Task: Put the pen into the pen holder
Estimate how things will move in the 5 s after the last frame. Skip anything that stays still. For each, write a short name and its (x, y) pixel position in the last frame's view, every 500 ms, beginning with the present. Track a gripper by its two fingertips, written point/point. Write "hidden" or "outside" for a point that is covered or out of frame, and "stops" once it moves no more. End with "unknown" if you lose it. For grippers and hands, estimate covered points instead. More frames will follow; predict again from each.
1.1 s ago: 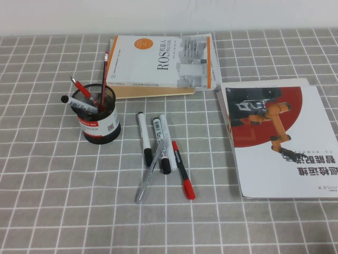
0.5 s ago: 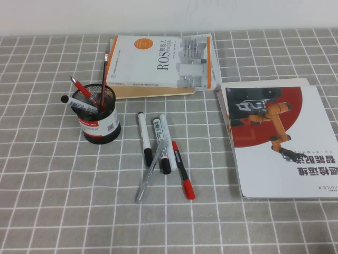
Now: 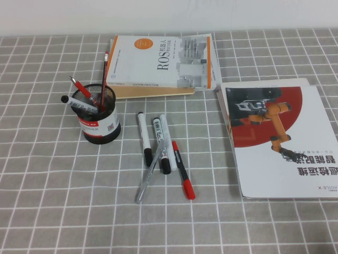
red and black pen: (184, 170) (184, 170) (184, 170) (184, 170) (184, 170) (184, 170) (184, 170) (184, 170) (179, 169) (183, 102) (128, 57)
silver pen: (151, 171) (151, 171) (151, 171) (151, 171) (151, 171) (151, 171) (151, 171) (151, 171) (121, 173) stops
white marker with black cap: (145, 139) (145, 139) (145, 139) (145, 139) (145, 139) (145, 139) (145, 139) (145, 139) (119, 141) stops
white marker with black cap: (162, 146) (162, 146) (162, 146) (162, 146) (162, 146) (162, 146) (162, 146) (162, 146) (131, 150) stops
all-white marker: (168, 142) (168, 142) (168, 142) (168, 142) (168, 142) (168, 142) (168, 142) (168, 142) (141, 149) stops
robot's right gripper: outside outside outside (333, 146)/(333, 146) (253, 144)/(253, 144) (190, 157)/(190, 157) (190, 170)/(199, 162) (179, 171)/(190, 163) (179, 172)/(182, 171) (178, 128)/(181, 127) (121, 59)/(124, 57)

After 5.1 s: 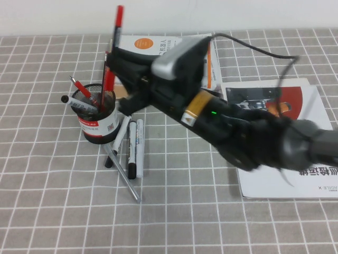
red and black pen: (115, 49) (108, 74) (102, 99) (100, 104) stops
robot's right gripper: (111, 58)/(113, 57) (93, 71)/(96, 70) (103, 55)/(108, 54) (122, 40)/(122, 40) (188, 68)/(188, 68) (230, 133)/(230, 133) (314, 113)/(314, 113) outside outside outside outside

